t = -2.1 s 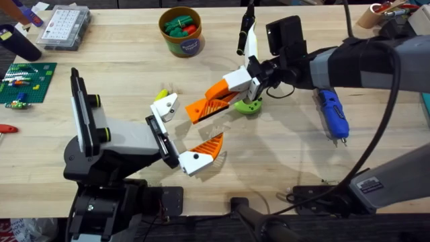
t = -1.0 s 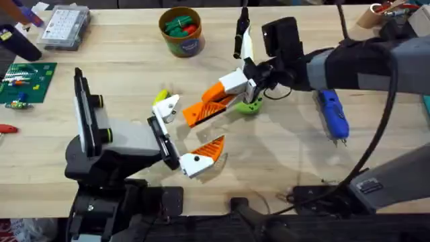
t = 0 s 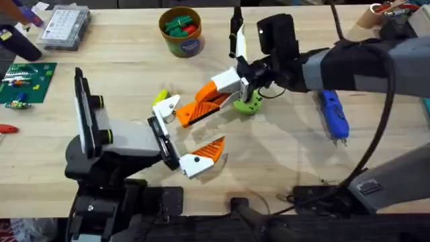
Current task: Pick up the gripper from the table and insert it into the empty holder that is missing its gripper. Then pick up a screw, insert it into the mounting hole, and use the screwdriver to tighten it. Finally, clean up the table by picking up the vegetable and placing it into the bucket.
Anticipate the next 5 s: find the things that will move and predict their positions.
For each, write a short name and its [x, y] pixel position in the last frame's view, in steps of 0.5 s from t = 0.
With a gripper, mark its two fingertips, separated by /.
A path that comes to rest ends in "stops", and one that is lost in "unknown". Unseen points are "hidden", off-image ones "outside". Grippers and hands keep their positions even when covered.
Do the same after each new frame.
orange gripper finger: [196, 113] [196, 113] [196, 113] [198, 112] [199, 114] [199, 115] [195, 114] [191, 112] [188, 110] [186, 109] [184, 107]
robot's right gripper: [199, 102]/[199, 102] [199, 102]/[199, 102] [199, 102]/[199, 102] [202, 101]/[202, 101] [207, 106]/[207, 106] [202, 106]/[202, 106] [199, 101]/[199, 101] [194, 102]/[194, 102] [191, 99]/[191, 99] [188, 98]/[188, 98] [184, 95]/[184, 95]

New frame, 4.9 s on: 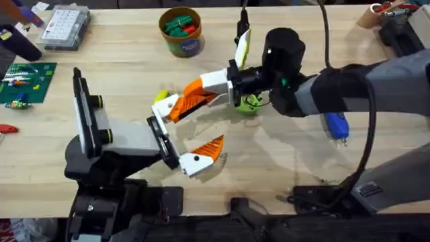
robot's right gripper: [186, 95]/[186, 95] [182, 96]/[182, 96] [181, 95]/[181, 95] [180, 95]/[180, 95] [178, 95]/[178, 95] [178, 95]/[178, 95] [177, 95]/[178, 97] [169, 92]/[182, 112] [181, 81]/[192, 102] [208, 72]/[212, 89] [208, 84]/[212, 99]

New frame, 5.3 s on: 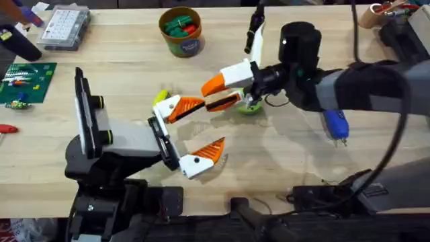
robot's left gripper: [205, 107]/[224, 139] [205, 107]/[224, 139] [205, 107]/[224, 140] [205, 107]/[224, 139] [204, 106]/[224, 138] [204, 105]/[223, 137] [204, 105]/[223, 138] [204, 106]/[223, 137] [203, 105]/[223, 136] [202, 104]/[222, 134] [200, 102]/[221, 131]
robot's right gripper: [203, 92]/[207, 106] [196, 99]/[200, 110] [194, 100]/[196, 107] [195, 102]/[195, 102] [193, 102]/[193, 102] [193, 99]/[193, 99] [193, 98]/[193, 98] [195, 98]/[195, 98] [192, 99]/[192, 99] [190, 99]/[190, 99] [187, 98]/[187, 98]

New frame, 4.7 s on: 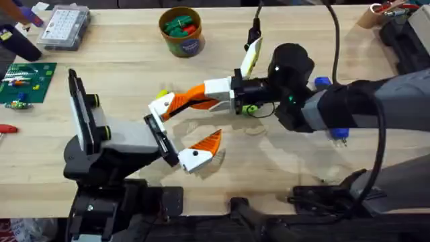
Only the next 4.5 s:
robot's right gripper: [188, 99]/[188, 99] [187, 97]/[187, 97] [189, 98]/[189, 98] [190, 99]/[190, 99] [190, 100]/[190, 100] [190, 100]/[190, 100] [188, 94]/[193, 103] [186, 87]/[195, 104] [205, 83]/[218, 97] [247, 83]/[268, 85]

